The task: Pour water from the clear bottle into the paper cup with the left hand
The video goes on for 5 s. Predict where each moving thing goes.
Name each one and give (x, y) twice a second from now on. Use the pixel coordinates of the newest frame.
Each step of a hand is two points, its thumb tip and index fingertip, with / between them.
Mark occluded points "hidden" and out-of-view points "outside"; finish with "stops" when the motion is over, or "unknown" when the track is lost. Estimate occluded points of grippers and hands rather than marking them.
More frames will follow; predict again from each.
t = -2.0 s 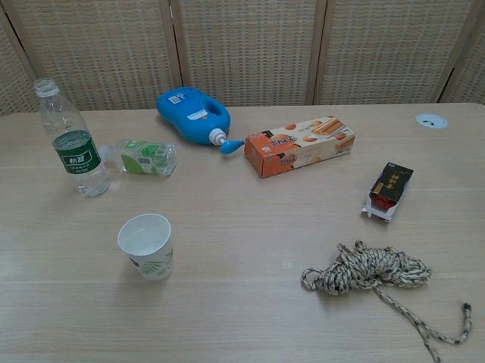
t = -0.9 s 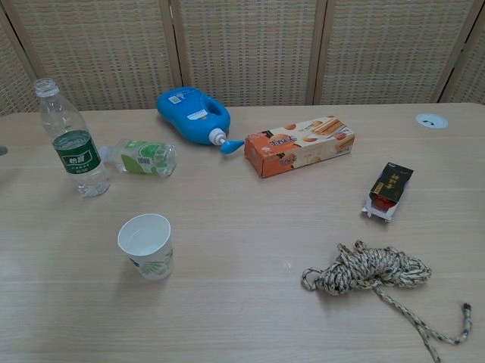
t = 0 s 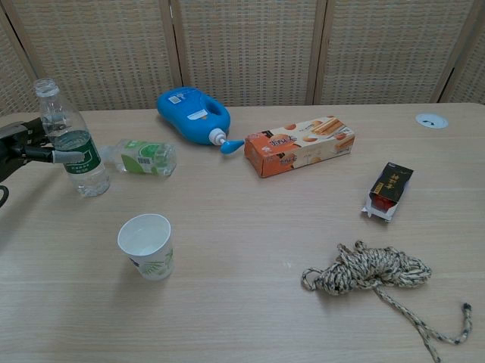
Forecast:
clear open water bottle with dark green label: (73, 142) (77, 141) (74, 140) (73, 130) (53, 140) (21, 185) (43, 193) (65, 196) (71, 194) (68, 188) (64, 187)
left robot hand: (83, 157)/(64, 117) (102, 153)/(82, 125) (97, 139)/(88, 124) (96, 132)/(95, 119) (76, 158)/(84, 139) (42, 212)/(58, 192) (61, 219)/(81, 193) (82, 223)/(103, 198) (86, 222)/(108, 198) (80, 215)/(105, 193) (74, 213)/(101, 190)

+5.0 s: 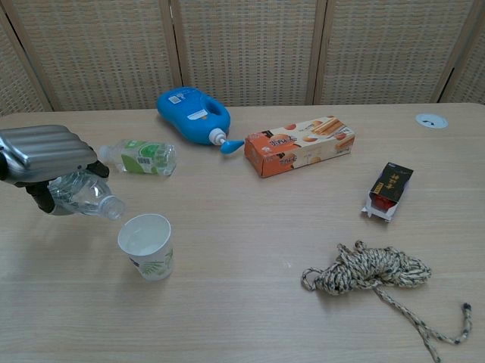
clear open water bottle with dark green label: (64, 187) (66, 184) (69, 182) (76, 171) (78, 142) (90, 140) (100, 153) (106, 159) stops
left robot hand: (74, 213)/(101, 190) (75, 209)/(103, 187) (82, 208)/(107, 184) (94, 198)/(111, 169) (102, 158)/(109, 139) (115, 143)/(115, 129) (124, 153)/(123, 139) (127, 164)/(125, 130) (114, 167)/(107, 115) (44, 160)/(47, 90) outside

